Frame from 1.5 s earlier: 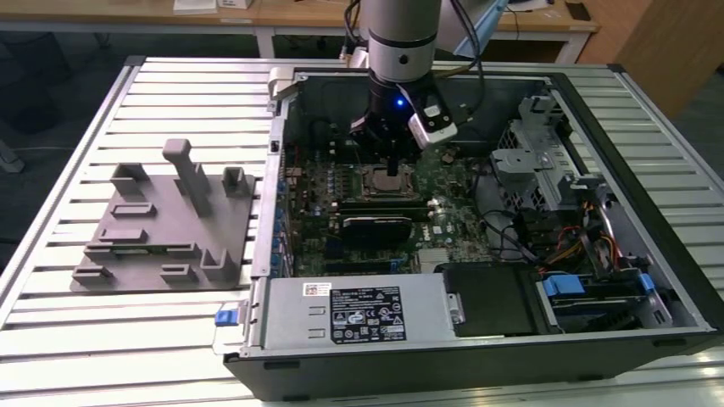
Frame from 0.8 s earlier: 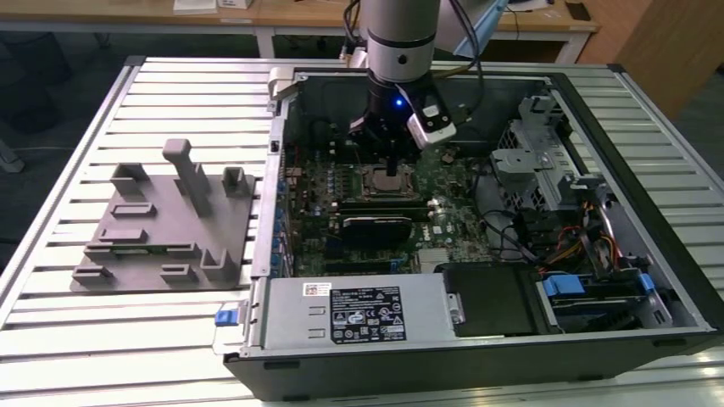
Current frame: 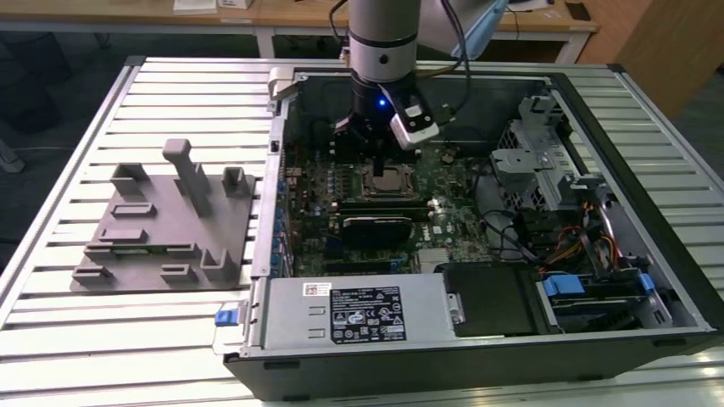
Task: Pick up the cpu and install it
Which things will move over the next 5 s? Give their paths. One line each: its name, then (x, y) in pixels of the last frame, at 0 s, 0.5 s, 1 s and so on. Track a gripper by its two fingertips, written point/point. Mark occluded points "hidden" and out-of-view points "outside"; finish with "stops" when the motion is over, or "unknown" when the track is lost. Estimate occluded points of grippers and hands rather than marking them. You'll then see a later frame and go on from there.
gripper: (380, 173)/(380, 173) (369, 173)/(369, 173) (360, 173)/(360, 173) (355, 173)/(355, 173) (356, 170)/(355, 170) (356, 168)/(355, 168) (352, 165)/(352, 165) (349, 159)/(349, 159) (348, 151)/(348, 151) (345, 150)/(345, 150) (345, 146)/(344, 146)

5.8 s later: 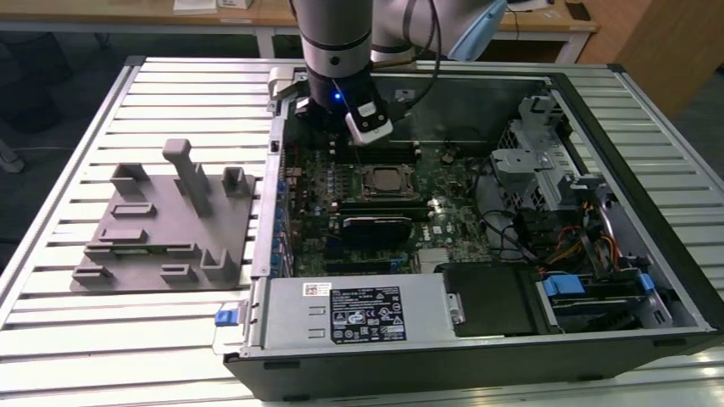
metal CPU socket lever: (355, 151) (356, 151) (356, 151) (356, 151) (364, 153) (373, 155) (380, 156) stops
gripper: (345, 144)/(344, 144) (345, 143)/(344, 143) (345, 142)/(344, 142) (345, 141)/(344, 141) (348, 141)/(348, 141) (357, 141)/(356, 141) (367, 141)/(366, 141) (369, 141)/(368, 141) (370, 140)/(369, 140) stops

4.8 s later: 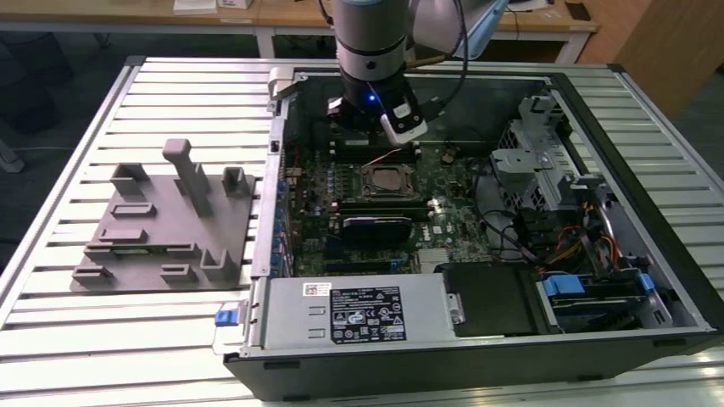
gripper: (374, 140)/(374, 140) (375, 141)/(374, 141) (375, 141)/(374, 141) (375, 144)/(374, 144) (376, 147)/(375, 147) (378, 150)/(378, 150) (385, 151)/(384, 152) (386, 155)/(386, 155) stops

